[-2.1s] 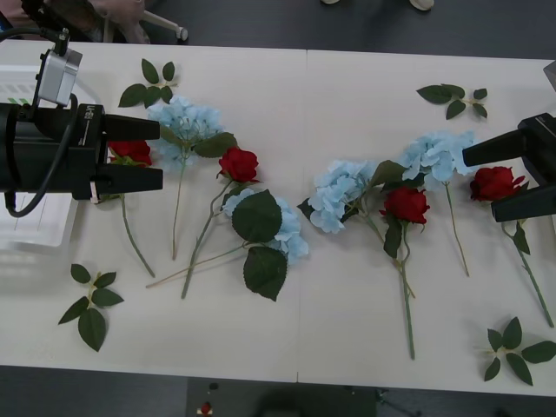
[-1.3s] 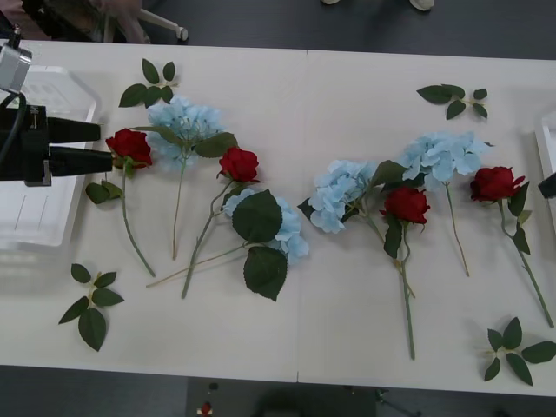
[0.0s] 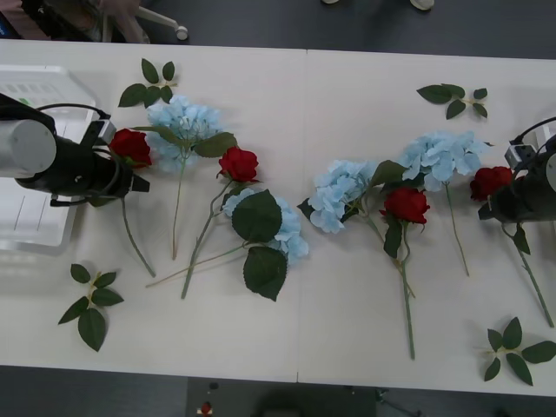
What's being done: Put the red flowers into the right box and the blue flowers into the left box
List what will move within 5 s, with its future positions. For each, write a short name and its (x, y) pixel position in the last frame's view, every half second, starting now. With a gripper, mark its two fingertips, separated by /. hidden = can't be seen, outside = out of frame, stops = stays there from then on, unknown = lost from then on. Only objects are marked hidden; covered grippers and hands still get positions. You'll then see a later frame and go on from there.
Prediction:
red rose: (124, 189) (124, 191) (167, 132) (220, 58) (321, 36) (390, 35) (392, 42) (392, 42) (392, 44) (391, 49) (392, 56)
left gripper: (139, 174)/(149, 187) (130, 182)/(135, 188) (176, 125)/(179, 129) (235, 51)/(238, 56) (338, 35)/(341, 40) (408, 37)/(411, 43) (410, 43)/(413, 49) (410, 43)/(413, 49) (410, 43)/(413, 48) (411, 43)/(414, 48) (407, 42)/(416, 48)
right gripper: (488, 202)/(480, 214) (496, 206)/(492, 212) outside outside outside outside (507, 116)/(492, 123) (440, 132)/(421, 144) (396, 136)/(378, 154) (363, 135)/(353, 144) (344, 135)/(341, 139)

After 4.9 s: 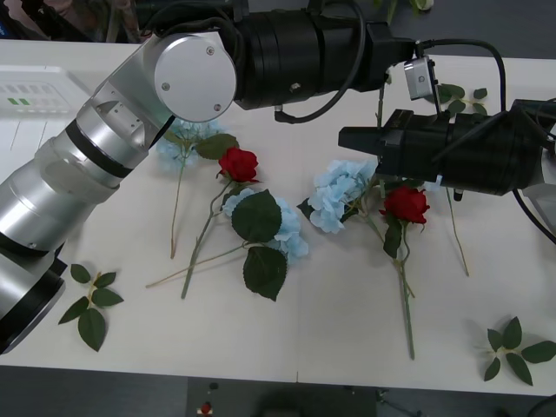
red rose: (390, 54) (400, 65) (535, 91) hidden hidden hidden hidden hidden hidden hidden hidden
blue hydrangea: (184, 156) (184, 156) (184, 156) (184, 156) (184, 156) (143, 143) (42, 109) (3, 127) (10, 147) stops
blue hydrangea: (441, 180) (441, 180) (441, 180) (441, 180) (441, 180) (441, 180) (441, 180) (441, 180) (441, 180) (439, 171) (429, 129)
left gripper: (408, 42)/(416, 49) (400, 42)/(416, 46) (184, 94)/(198, 104) (163, 159)/(172, 167) (194, 159)/(201, 166) (187, 162)/(192, 169) outside outside (40, 94)/(64, 120) (178, 143)/(190, 152) (197, 162)/(206, 169)
right gripper: (342, 134)/(339, 138) (351, 138)/(347, 142) (517, 165)/(513, 169) outside outside outside (491, 193)/(482, 198) (449, 190)/(439, 197) (442, 193)/(432, 200) (435, 193)/(426, 201) (423, 154)/(417, 161)

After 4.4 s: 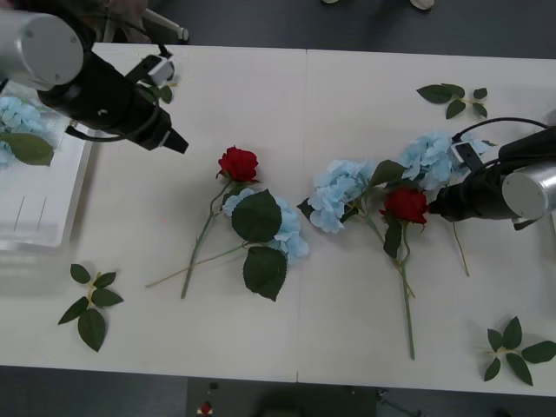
red rose: (221, 203) (219, 203) (218, 203) (228, 177) (272, 91) (321, 26) (365, 28) stops
blue hydrangea: (441, 180) (431, 137) (421, 95) (410, 59) (420, 71) (473, 97) (495, 162) (484, 159) (475, 164) stops
left gripper: (174, 139)/(187, 149) (193, 158)/(202, 165) (212, 177)/(218, 182) (234, 161)/(237, 164) (272, 62)/(276, 66) (315, 0)/(319, 3) (362, 2)/(366, 6) stops
right gripper: (438, 201)/(428, 208) (426, 162)/(419, 169) (414, 123)/(410, 129) (398, 89)/(394, 93) (404, 99)/(401, 103) (460, 123)/(456, 128) (494, 176)/(490, 180) (474, 149)/(465, 155) (490, 117)/(480, 124) (449, 95)/(437, 114) (386, 103)/(369, 126)

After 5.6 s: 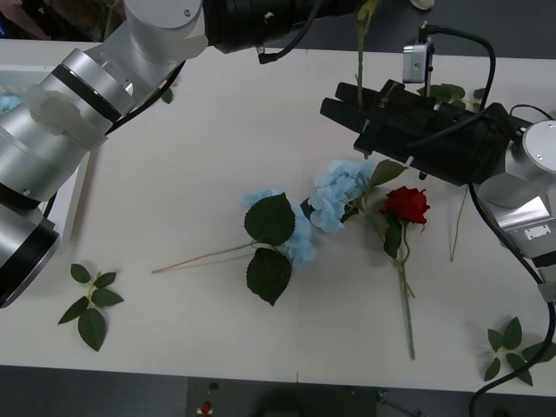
red rose: (364, 28) (358, 29) (363, 33) (519, 100) hidden hidden hidden hidden hidden hidden hidden
blue hydrangea: (259, 244) (259, 244) (259, 244) (259, 244) (259, 244) (262, 238) (267, 231) (184, 145) (23, 99) (32, 138) (40, 148)
left gripper: (364, 1)/(367, 5) (363, 1)/(367, 5) (354, 0)/(369, 3) (210, 98)/(224, 132) (206, 219)/(220, 241) (224, 240)/(234, 254) (238, 235)/(245, 243) (164, 156)/(167, 162) outside outside (70, 78)/(108, 114)
right gripper: (337, 90)/(321, 107) (324, 96)/(321, 102) (330, 102)/(327, 107) (510, 156)/(508, 160) outside outside outside (507, 150)/(499, 157) (469, 153)/(460, 162) (465, 163)/(456, 172) (466, 169)/(460, 175)

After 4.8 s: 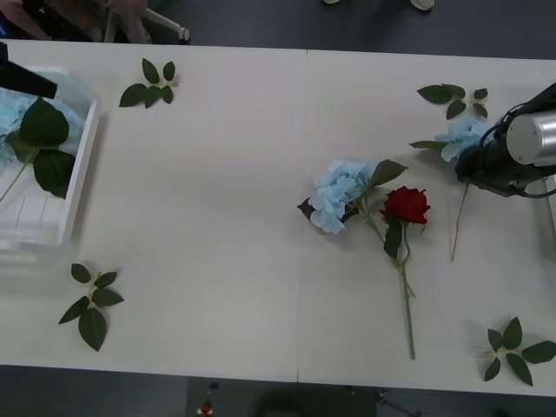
blue hydrangea: (468, 164) (474, 162) (448, 94) (405, 47) (347, 17) (343, 17) (341, 17) (302, 10) (136, 79) (6, 144) (22, 181)
left gripper: (7, 50)/(56, 90) (165, 120)/(186, 149) (197, 115)/(219, 155) (229, 115)/(252, 149) (260, 118)/(284, 132) (321, 88)/(341, 100) (335, 85)/(338, 89) (300, 73)/(302, 76) outside outside outside
right gripper: (466, 169)/(458, 176) (467, 169)/(463, 174) (445, 110)/(442, 115) (404, 56)/(402, 61) (347, 7)/(345, 12) (334, 20)/(332, 26) (332, 27)/(328, 34) (337, 24)/(326, 35) (368, 107)/(357, 116) (405, 181)/(394, 189) (443, 217)/(433, 224)

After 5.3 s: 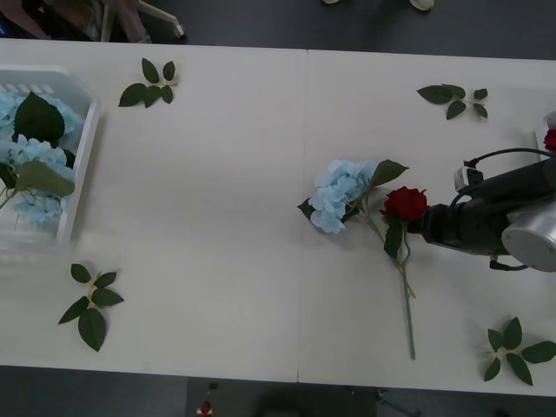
red rose: (405, 248) (407, 251) (406, 249) (404, 247) (403, 244) (403, 244) (404, 243) (404, 243) (409, 237) (407, 231) (499, 152)
left gripper: outside (104, 49)/(122, 74) (216, 134)/(233, 195) (220, 151)/(234, 212) stops
right gripper: (416, 220)/(407, 228) (413, 235)/(406, 244) (414, 233)/(408, 242) (436, 213)/(429, 220) (456, 212)/(447, 219) (425, 227)/(416, 234) (412, 227)/(405, 235) (400, 228)/(393, 236) (400, 225)/(395, 231) (403, 222)/(399, 228) (491, 140)/(486, 145)

